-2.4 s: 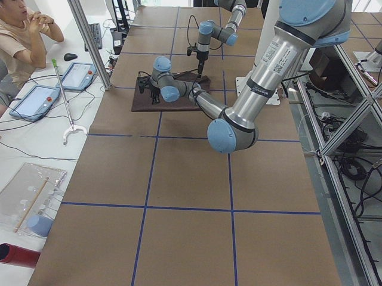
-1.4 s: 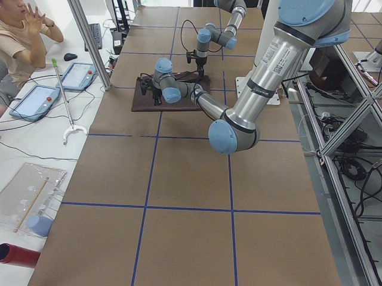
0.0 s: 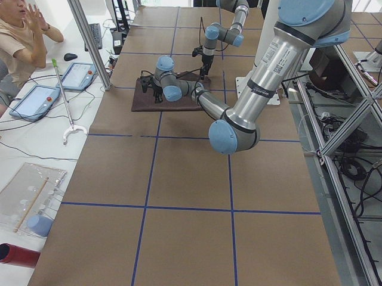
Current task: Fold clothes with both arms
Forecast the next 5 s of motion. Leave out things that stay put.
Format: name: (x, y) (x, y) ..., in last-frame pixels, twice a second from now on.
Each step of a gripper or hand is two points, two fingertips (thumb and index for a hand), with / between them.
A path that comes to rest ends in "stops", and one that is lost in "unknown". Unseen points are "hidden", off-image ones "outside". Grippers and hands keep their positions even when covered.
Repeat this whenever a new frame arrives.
dark brown shirt: (171, 92) (171, 92) (171, 92) (173, 91) (175, 90) (177, 89) (177, 89) (178, 89) (181, 87) (183, 86) (178, 86)
hand on the left: (26, 12)/(30, 4) (27, 12)/(31, 4) (28, 12)/(32, 5) (28, 13)/(31, 6) (27, 14)/(31, 6) (27, 15)/(30, 7) (28, 14)/(33, 5) (28, 14)/(34, 6) (28, 14)/(33, 9) stops
hand on the right: (33, 12)/(35, 5) (34, 13)/(36, 6) (35, 14)/(37, 7) (36, 13)/(38, 8) (37, 13)/(39, 10) (38, 13)/(41, 11) (37, 13)/(39, 11) (35, 14)/(36, 12) (33, 16)/(31, 13) (31, 17)/(27, 14) (33, 16)/(31, 16)
robot's left gripper: (156, 103)/(155, 96) (156, 103)/(155, 96) (156, 102)/(155, 96) (158, 99)/(157, 92) (183, 94)/(181, 88) (207, 101)/(203, 95) (214, 108)/(210, 102) (215, 107)/(213, 104) (214, 103)/(214, 103) (218, 87)/(218, 87) (202, 79)/(202, 79)
robot's right gripper: (202, 80)/(206, 76) (203, 81)/(206, 77) (204, 80)/(205, 79) (204, 78)/(204, 77) (207, 74)/(207, 73) (208, 73)/(208, 72) (208, 72)/(208, 72) (208, 72)/(208, 72) (209, 72)/(209, 72) (215, 64)/(215, 64) (198, 57)/(198, 57)

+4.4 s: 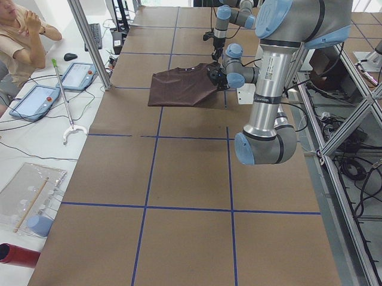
dark brown shirt: (183, 86) (179, 86) (174, 86) (171, 87) stops
hand on the left: (27, 14)/(32, 12) (29, 13)/(34, 10) (31, 13)/(36, 7) (33, 13)/(38, 8) (34, 12)/(42, 11) (35, 13)/(44, 14) (36, 14)/(46, 16) stops
hand on the right: (30, 17)/(27, 14) (33, 16)/(30, 15) (36, 15)/(34, 17) (36, 13)/(35, 14) (35, 9)/(33, 9) (36, 10)/(33, 10) (37, 12)/(33, 13) stops
robot's left gripper: (218, 89)/(218, 89) (205, 80)/(205, 80) (182, 80)/(182, 79) (157, 93)/(156, 92) (143, 98)/(141, 89) (160, 90)/(160, 87) (181, 95)/(181, 95) (179, 98)/(179, 98) (160, 96)/(160, 96) (134, 99)/(134, 99) (148, 92)/(148, 92)
robot's right gripper: (215, 66)/(215, 66) (201, 57)/(201, 57) (182, 58)/(182, 57) (162, 69)/(163, 68) (146, 61)/(151, 58) (157, 57)/(161, 55) (162, 58)/(163, 58) (161, 58)/(165, 56) (162, 56)/(167, 53) stops

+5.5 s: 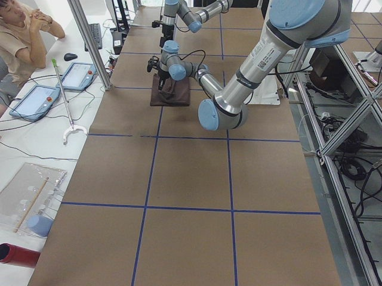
hand on the left: (36, 14)/(46, 17) (36, 14)/(46, 17) (36, 14)/(46, 17) (36, 14)/(46, 17) (36, 14)/(46, 17) (36, 14)/(46, 17) (35, 14)/(44, 15) (30, 14)/(34, 7) stops
robot's left gripper: (160, 89)/(160, 89) (156, 90)/(157, 88) (159, 92)/(160, 88) (158, 93)/(160, 90) (158, 92)/(158, 92) (145, 96)/(145, 96) (140, 103)/(140, 103) (144, 100)/(145, 96) (156, 92)/(156, 91) (162, 94)/(163, 92) (163, 94)/(163, 93)
robot's right gripper: (163, 54)/(168, 51) (163, 54)/(168, 51) (163, 53)/(168, 51) (163, 53)/(168, 51) (163, 54)/(168, 51) (163, 54)/(168, 51) (163, 54)/(168, 51) (164, 57)/(169, 54) (166, 74)/(168, 73) (168, 88)/(168, 88) (166, 91)/(166, 91)

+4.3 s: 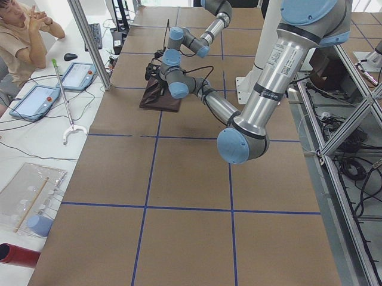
hand on the left: (31, 13)/(35, 5) (31, 13)/(35, 6) (31, 13)/(35, 6) (32, 14)/(36, 7) (28, 14)/(33, 7) (24, 13)/(30, 7) (21, 13)/(27, 8) (19, 14)/(25, 8) (14, 15)/(20, 8) (8, 17)/(14, 7) (3, 17)/(8, 11)
hand on the right: (37, 14)/(34, 14) (37, 14)/(34, 14) (37, 14)/(34, 15) (37, 14)/(34, 15) (36, 12)/(33, 11) (35, 10)/(33, 6) (34, 8)/(32, 2) (34, 8)/(33, 2) (33, 10)/(31, 4) (31, 12)/(27, 6) (20, 15)/(16, 11)
robot's left gripper: (161, 93)/(161, 92) (163, 94)/(163, 93) (163, 95)/(163, 93) (162, 96)/(163, 94) (162, 96)/(163, 95) (158, 106)/(158, 105) (141, 134)/(142, 133) (142, 159)/(145, 154) (170, 188)/(175, 171) (175, 193)/(181, 172) (182, 195)/(186, 174)
robot's right gripper: (167, 84)/(167, 84) (168, 91)/(168, 91) (163, 90)/(163, 90) (148, 76)/(148, 76) (139, 64)/(139, 64) (144, 46)/(144, 46) (159, 21)/(159, 21) (173, 7)/(174, 5) (184, 5)/(184, 0) stops

